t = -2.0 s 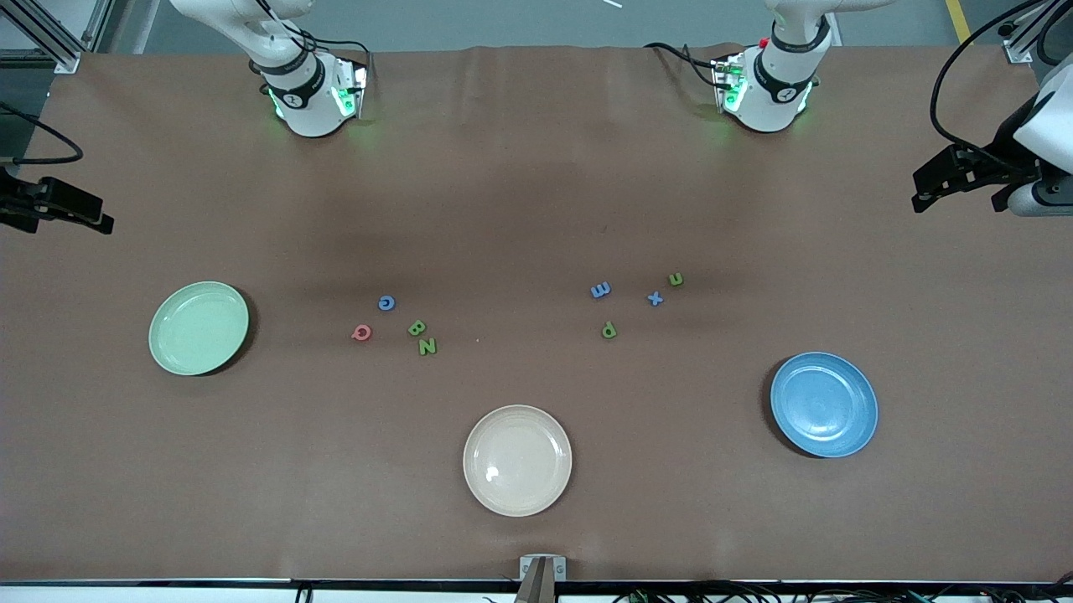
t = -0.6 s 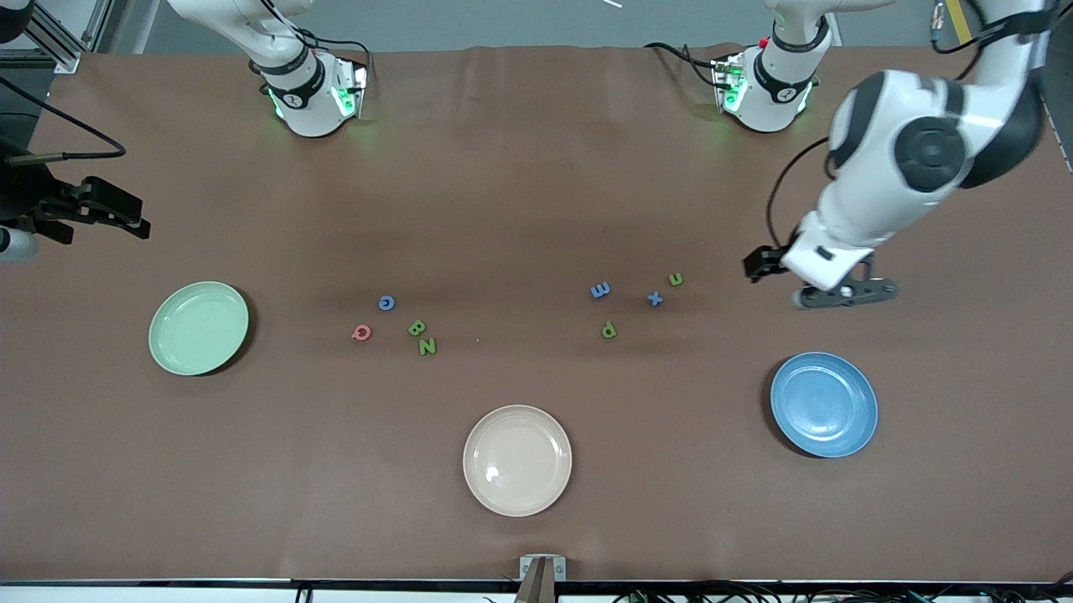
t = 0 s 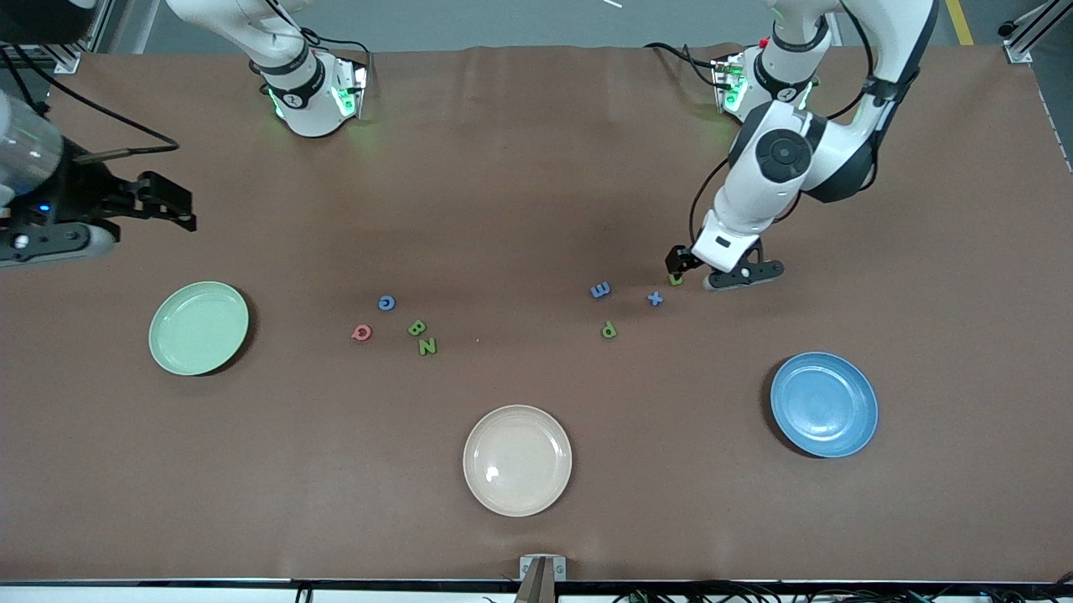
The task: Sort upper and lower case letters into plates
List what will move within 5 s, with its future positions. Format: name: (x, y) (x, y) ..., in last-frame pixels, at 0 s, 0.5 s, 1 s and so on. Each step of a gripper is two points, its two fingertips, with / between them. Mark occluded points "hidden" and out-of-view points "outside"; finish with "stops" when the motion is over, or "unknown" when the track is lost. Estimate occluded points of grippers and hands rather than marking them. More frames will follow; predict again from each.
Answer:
red letter Q: (360, 333) (360, 333) (360, 333) (360, 333) (360, 333) (360, 333) (360, 333) (360, 333) (360, 333) hidden (188, 307)
green letter u: (676, 280) (676, 280) (676, 280) hidden hidden hidden hidden hidden hidden (823, 384) (823, 384)
robot's left gripper: (675, 276)/(715, 269) (668, 282)/(700, 272) (666, 282)/(691, 274) (671, 285)/(682, 281) (738, 339)/(749, 334) (797, 381)/(808, 376) (800, 392)/(834, 378) (704, 358)/(739, 337) (643, 323)/(671, 303) (638, 309)/(657, 296) (670, 331)/(679, 323)
robot's right gripper: (125, 234)/(194, 224) (206, 262)/(265, 259) (274, 269)/(324, 276) (304, 289)/(348, 298) (331, 313)/(371, 323) (346, 318)/(381, 329) (352, 325)/(380, 334) (357, 329)/(375, 336) (358, 331)/(373, 335) (338, 317)/(354, 321) (222, 302)/(239, 303)

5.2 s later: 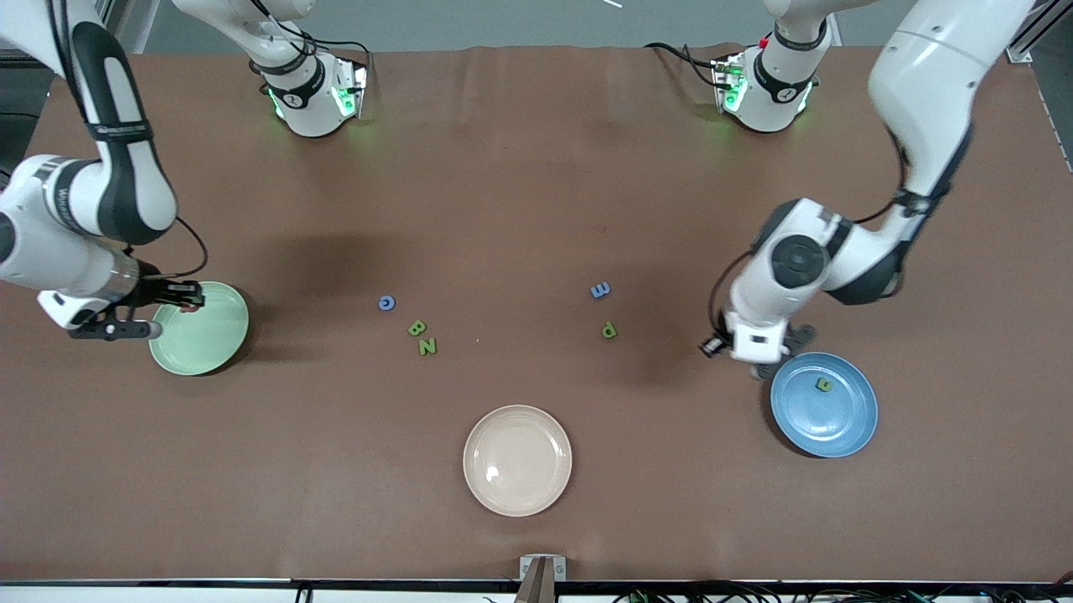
red letter Q: (188, 307) (163, 311) (172, 320) (177, 322) stops
robot's left gripper: (710, 349)/(719, 341) (828, 379)/(838, 371) (809, 389)/(838, 369) (678, 355)/(712, 327) (590, 310)/(621, 285) (590, 309)/(617, 288) (586, 304)/(609, 285) (594, 304)/(607, 293) (690, 368)/(704, 355) (774, 386)/(788, 374) (793, 388)/(807, 375)
robot's right gripper: (185, 302)/(203, 302) (151, 311)/(168, 309) (168, 319)/(184, 317) (169, 319)/(191, 316) (157, 296)/(203, 290) (233, 278)/(282, 276) (288, 275)/(337, 273) (313, 282)/(358, 281) (340, 284)/(384, 284) (363, 288)/(403, 288) (370, 295)/(400, 295)

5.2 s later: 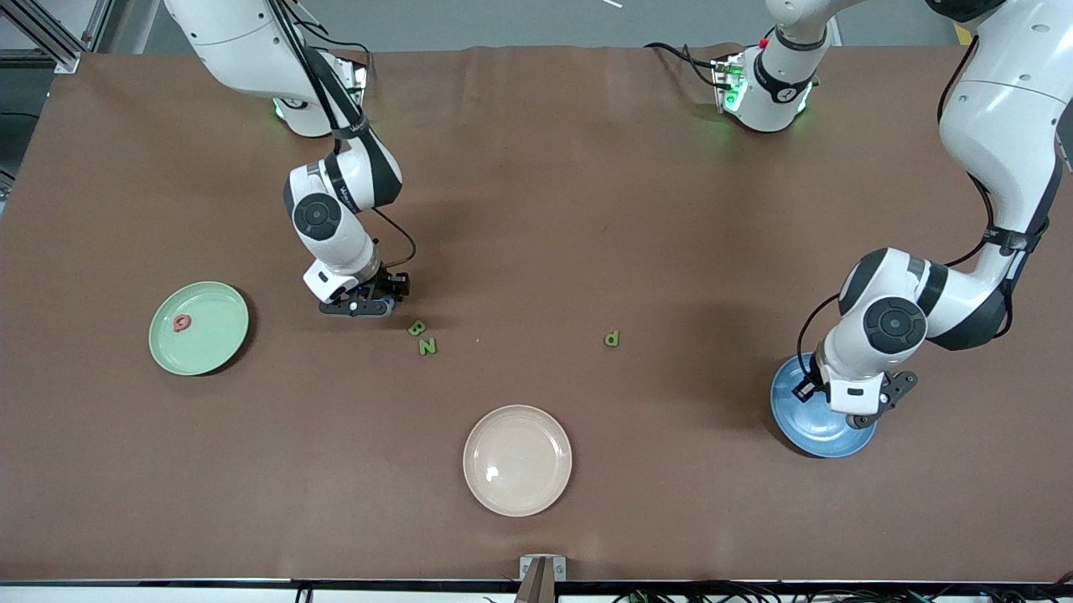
blue letter G: (386, 303) hidden hidden hidden (203, 300) (199, 303) (203, 307) hidden hidden hidden (211, 307)
robot's left gripper: (803, 391)/(819, 376) (753, 396)/(783, 363) (642, 364)/(668, 332) (600, 355)/(621, 328) (603, 358)/(620, 335) (601, 353)/(613, 336) (608, 359)/(617, 345) (758, 409)/(768, 393) (782, 398)/(795, 385) (817, 392)/(832, 381) (821, 396)/(849, 375)
robot's right gripper: (370, 297)/(399, 297) (375, 301)/(397, 302) (378, 303)/(393, 303) (327, 296)/(343, 296) (220, 298)/(235, 295) (183, 302)/(198, 298) (193, 308)/(208, 304) (157, 304)/(201, 290) (171, 294)/(221, 282) (260, 273)/(313, 269) (350, 277)/(401, 273)

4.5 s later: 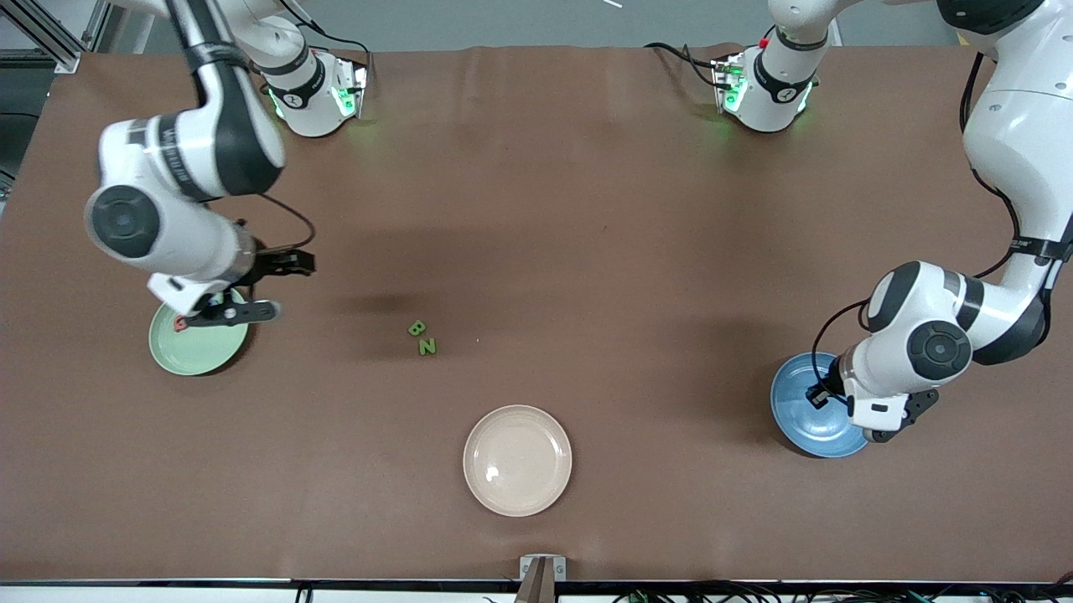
robot's left gripper: (816, 393)/(831, 381) (821, 396)/(848, 375) (845, 389)/(895, 368) (873, 353)/(935, 336) (914, 324)/(987, 314) (913, 298)/(989, 291) (937, 263)/(1009, 254) (947, 232)/(1017, 223) (949, 232)/(1020, 224) (948, 239)/(1018, 231) (955, 242)/(1026, 233)
robot's right gripper: (256, 274)/(309, 269) (349, 276)/(400, 272) (385, 304)/(430, 291) (392, 320)/(431, 297) (398, 330)/(434, 306) (396, 336)/(431, 312) (404, 336)/(431, 317) (411, 335)/(428, 323) (391, 325)/(405, 316) (239, 315)/(254, 304) (198, 310)/(213, 301)

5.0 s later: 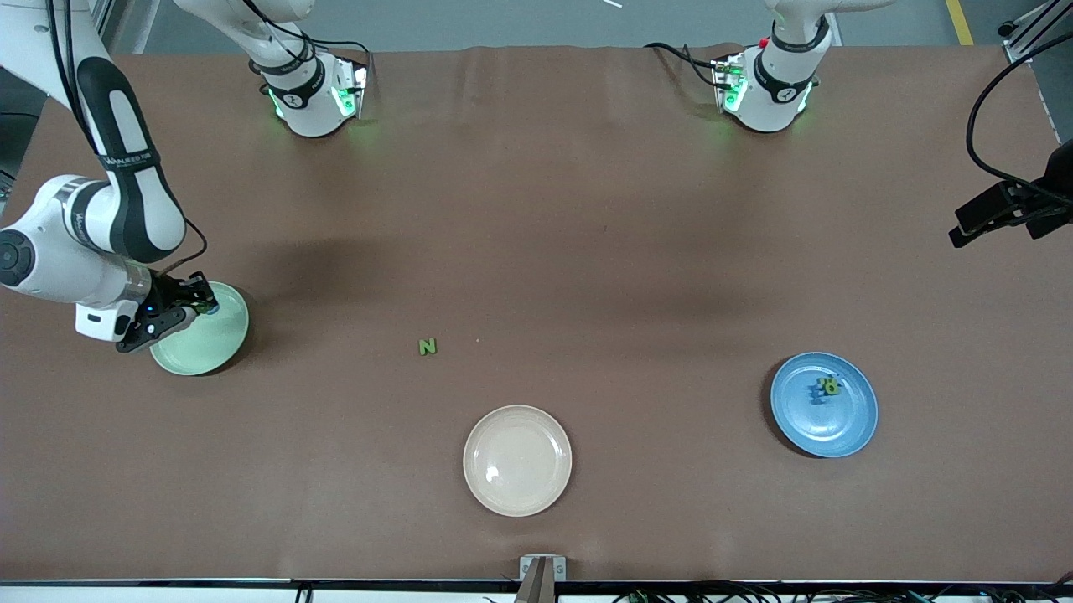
robot's right gripper: (198, 310)/(213, 302) (210, 323)/(224, 315) (214, 325)/(228, 317) (187, 327)/(225, 305) (227, 294)/(275, 280) (354, 278)/(403, 274) (403, 318)/(447, 315) (406, 338)/(450, 333) (409, 346)/(448, 340) (416, 348)/(443, 344) (421, 350)/(436, 348)

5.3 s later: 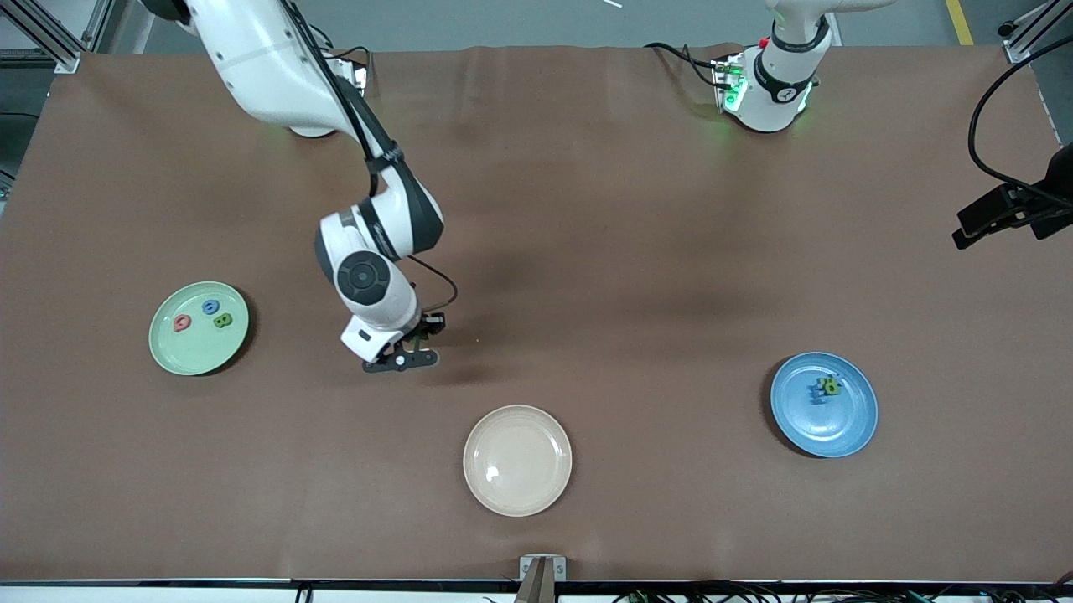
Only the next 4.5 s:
robot's right gripper: (408, 337)/(424, 334) (238, 302)/(256, 296) (177, 322)/(192, 315) (188, 343)/(202, 335) (190, 345)/(204, 337) (168, 343)/(200, 326) (135, 265)/(185, 255) (90, 227)/(147, 219) (50, 225)/(116, 219) (24, 255)/(95, 251)

